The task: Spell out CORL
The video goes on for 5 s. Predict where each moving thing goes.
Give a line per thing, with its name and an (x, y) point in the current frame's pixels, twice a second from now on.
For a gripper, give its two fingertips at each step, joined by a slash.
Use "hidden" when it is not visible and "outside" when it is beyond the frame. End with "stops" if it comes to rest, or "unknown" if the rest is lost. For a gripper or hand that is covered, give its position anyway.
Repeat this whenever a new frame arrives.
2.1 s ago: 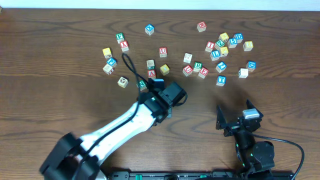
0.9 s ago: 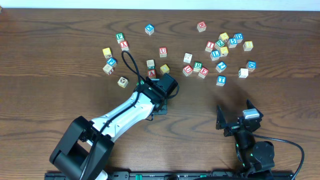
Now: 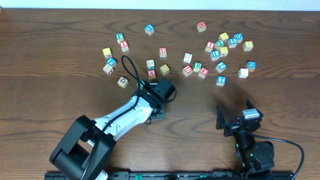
robot's left gripper: (148, 111)/(155, 112) (151, 108)/(157, 109) (151, 109)/(157, 109) (150, 109)/(158, 110) (150, 109)/(159, 110) (149, 107)/(159, 108) (148, 101)/(159, 101) (148, 95)/(160, 96) (156, 90)/(164, 91) (159, 103)/(161, 104) (163, 107)/(165, 108)

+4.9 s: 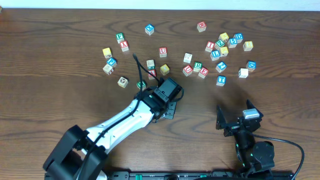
robot's left gripper: (165, 108)/(167, 108) (161, 110)/(162, 110) (159, 107)/(160, 108) (159, 105)/(160, 105) (158, 103)/(159, 104) (157, 103)/(158, 103) (156, 103)/(156, 103) (155, 104)/(156, 104) (157, 102)/(157, 102) (163, 98)/(163, 98) (170, 79)/(172, 79)

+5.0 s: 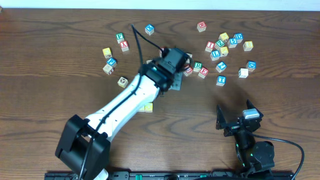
robot's left gripper: (170, 79)/(172, 79) (170, 75)/(175, 76) (171, 66)/(186, 69) (179, 72)/(193, 77) (187, 64)/(202, 69) (191, 64)/(205, 69) (195, 60)/(209, 65) (183, 68)/(194, 72) (130, 44)/(142, 45) (116, 80)/(128, 80) (101, 111)/(127, 111)

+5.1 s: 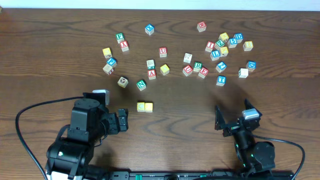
robot's left gripper: (101, 111)/(127, 111) (101, 112)/(127, 111) (84, 116)/(112, 113) (80, 117)/(109, 116) stops
robot's right gripper: (218, 106)/(244, 100) (210, 99)/(236, 89) (186, 55)/(209, 44) (176, 47)/(198, 39) (181, 50)/(206, 52) (180, 56)/(202, 60) (189, 54)/(208, 59) (193, 56)/(210, 61) (194, 62)/(208, 66) (194, 63)/(208, 67) (193, 60)/(207, 64)

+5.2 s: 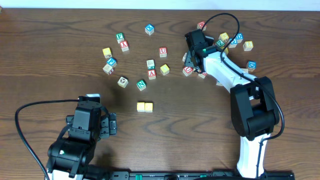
robot's right gripper: (193, 60)/(207, 64) (192, 65)/(207, 69) (191, 61)/(204, 65) (193, 63)/(203, 65) (195, 63)/(201, 65) (195, 63)/(200, 64) (200, 52)/(205, 53) (179, 62)/(184, 62) (166, 92)/(171, 92) (161, 104)/(165, 104) (159, 102)/(163, 103)

